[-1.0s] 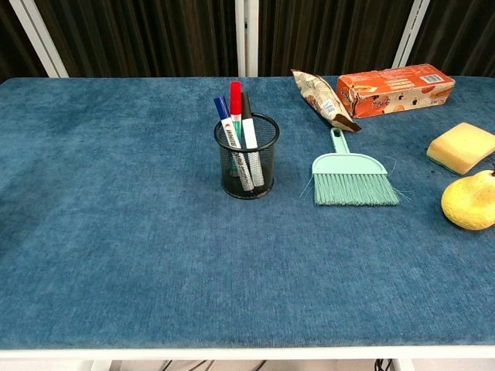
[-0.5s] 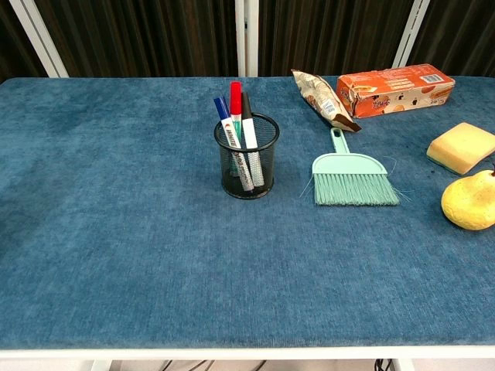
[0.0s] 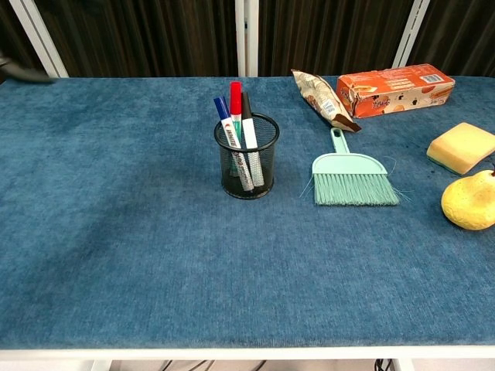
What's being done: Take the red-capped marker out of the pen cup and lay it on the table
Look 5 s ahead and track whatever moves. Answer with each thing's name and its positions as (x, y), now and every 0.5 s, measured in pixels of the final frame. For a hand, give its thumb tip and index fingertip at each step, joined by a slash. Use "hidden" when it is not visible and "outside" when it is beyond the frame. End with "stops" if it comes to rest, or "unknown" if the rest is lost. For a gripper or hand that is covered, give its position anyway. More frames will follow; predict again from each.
red-capped marker: (236, 130) (236, 130) (236, 130) (236, 130) (237, 130) (237, 130) (237, 131) (241, 126) (232, 67) (144, 20) (124, 111)
robot hand: (54, 80)/(66, 35) (157, 99)/(179, 63) (203, 107)/(220, 77) (220, 108)/(234, 85) (228, 98)/(234, 92) (233, 98)/(240, 87) (238, 100)/(243, 87) (236, 94)/(240, 82) (221, 25)/(228, 20) outside (106, 76)/(113, 63)

